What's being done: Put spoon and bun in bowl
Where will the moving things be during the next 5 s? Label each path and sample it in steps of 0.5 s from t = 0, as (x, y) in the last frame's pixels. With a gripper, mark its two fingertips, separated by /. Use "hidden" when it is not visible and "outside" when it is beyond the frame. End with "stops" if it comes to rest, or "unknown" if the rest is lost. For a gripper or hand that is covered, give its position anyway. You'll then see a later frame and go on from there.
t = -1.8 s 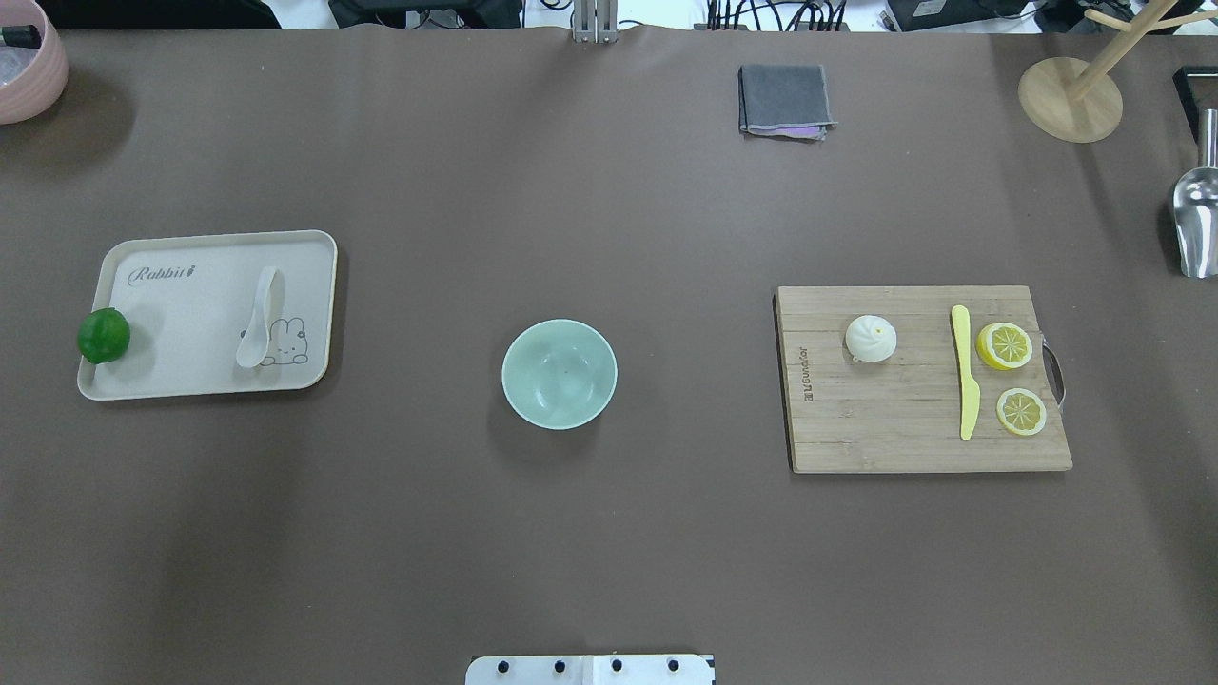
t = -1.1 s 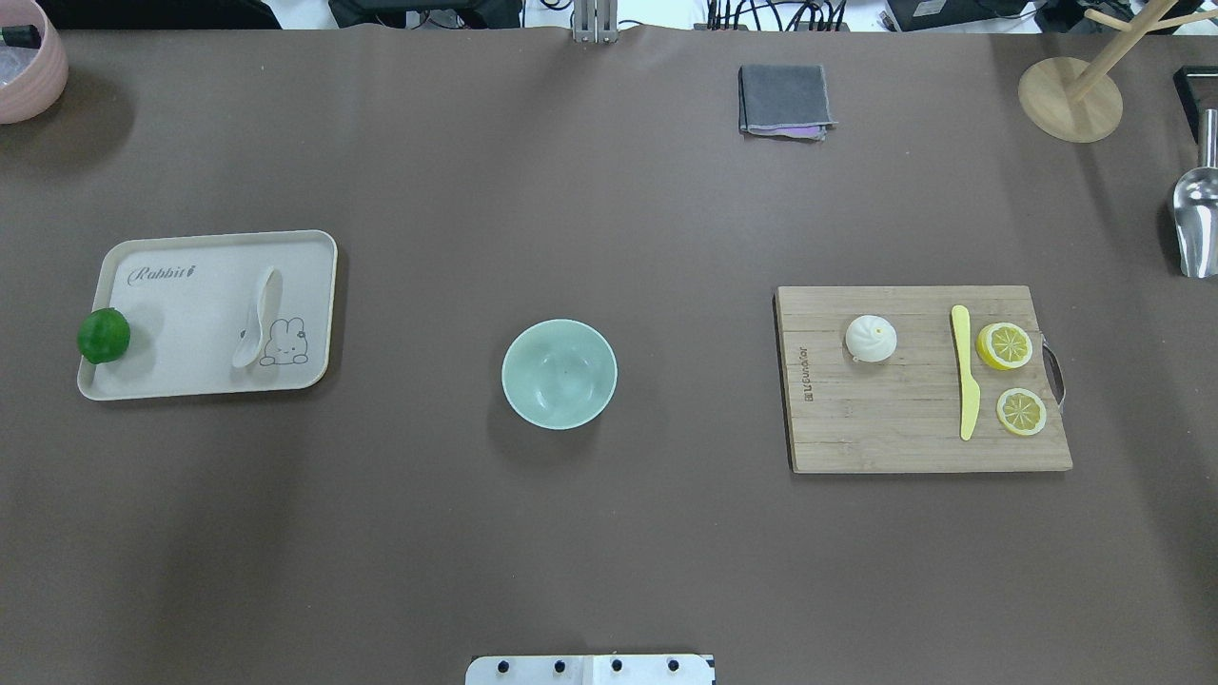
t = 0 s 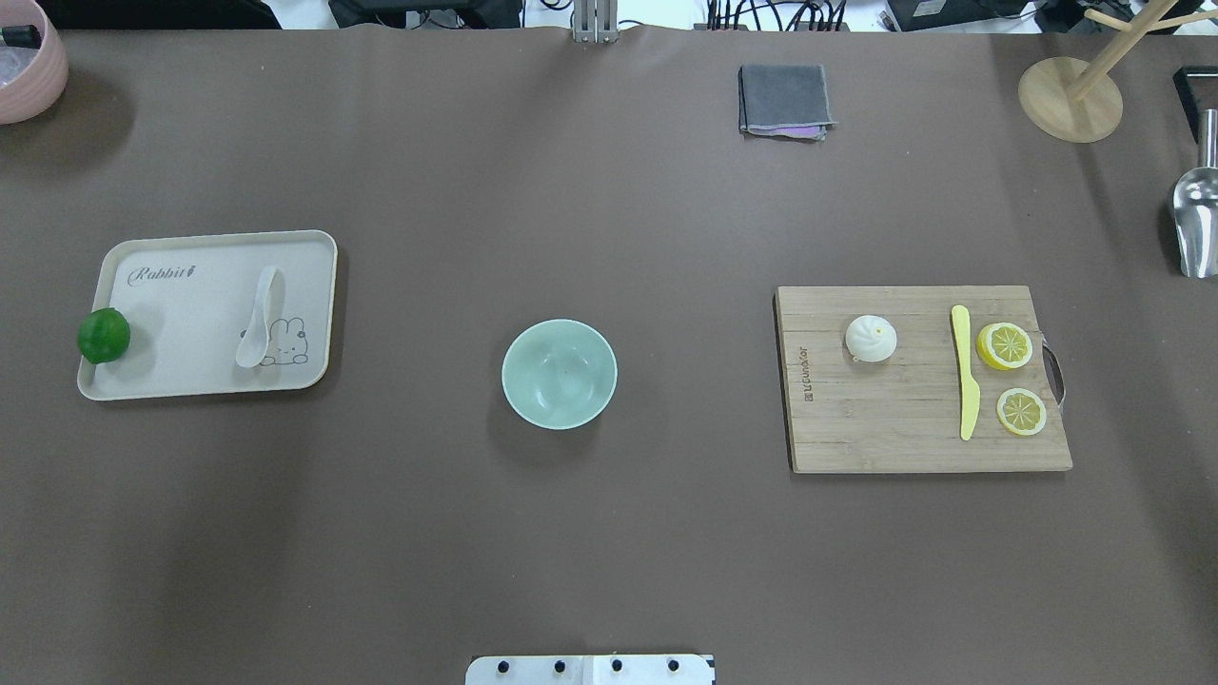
white ceramic spoon: (255, 320) (255, 320) (255, 320) (255, 320) (255, 320) (255, 320) (261, 324) hidden (432, 303) (517, 340) (554, 359)
robot's left gripper: outside outside outside (24, 276)/(97, 273) (165, 276)/(232, 274) (223, 289)/(282, 291) (252, 308)/(287, 310) (292, 297)/(297, 298) (400, 276)/(405, 276) (532, 326)/(538, 326) (553, 333)/(558, 333)
robot's right gripper: outside outside (1151, 320)/(1213, 307) (1021, 325)/(1084, 311) (938, 332)/(1001, 319) (916, 334)/(980, 323) (913, 333)/(976, 322) (910, 332)/(974, 320) (895, 321)/(958, 310) (863, 322)/(927, 312) (855, 332)/(917, 322)

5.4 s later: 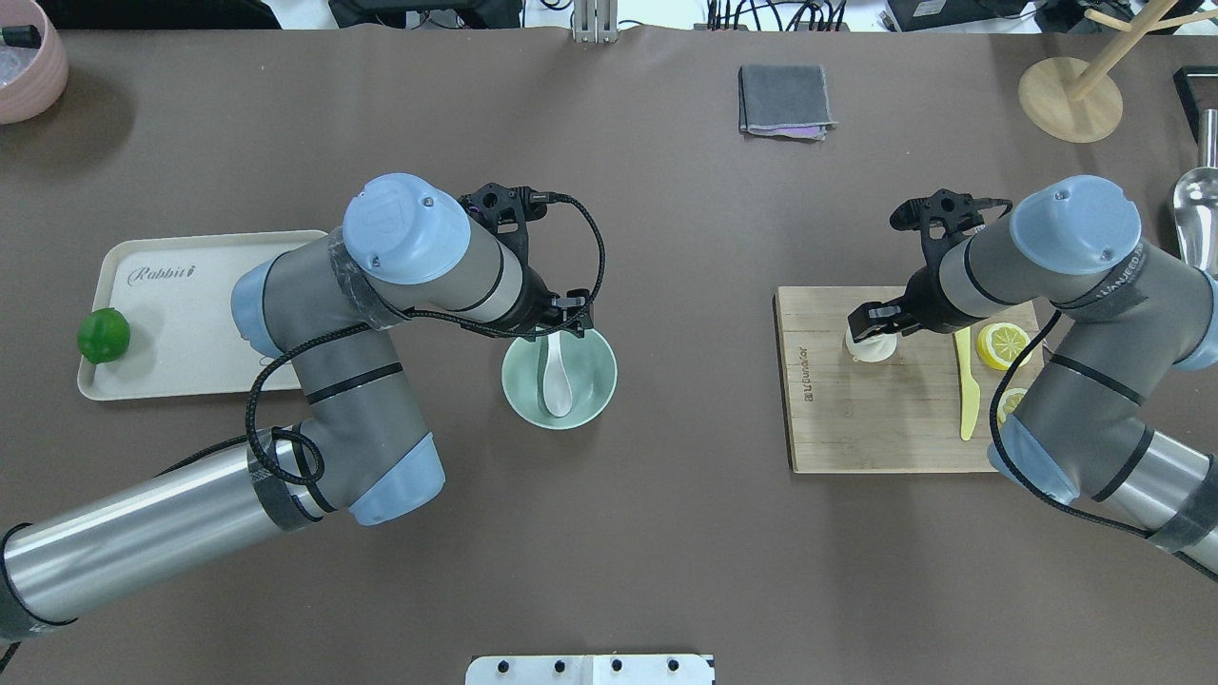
white steamed bun: (870, 339) (855, 330) (727, 344) (603, 361) (582, 379) (565, 394) stops
robot's left gripper: (540, 331)/(571, 328) (494, 291)/(564, 284) (322, 244)/(390, 247) (165, 230)/(230, 243) (139, 227)/(204, 241) (131, 225)/(197, 239) outside/(49, 218) outside outside outside outside
robot's right gripper: (854, 335)/(907, 327) (860, 326)/(868, 325) (757, 291)/(765, 292) (590, 360)/(597, 361) (548, 376)/(570, 378) (573, 345)/(632, 353) (852, 288)/(927, 286) (1166, 267)/outside outside outside outside

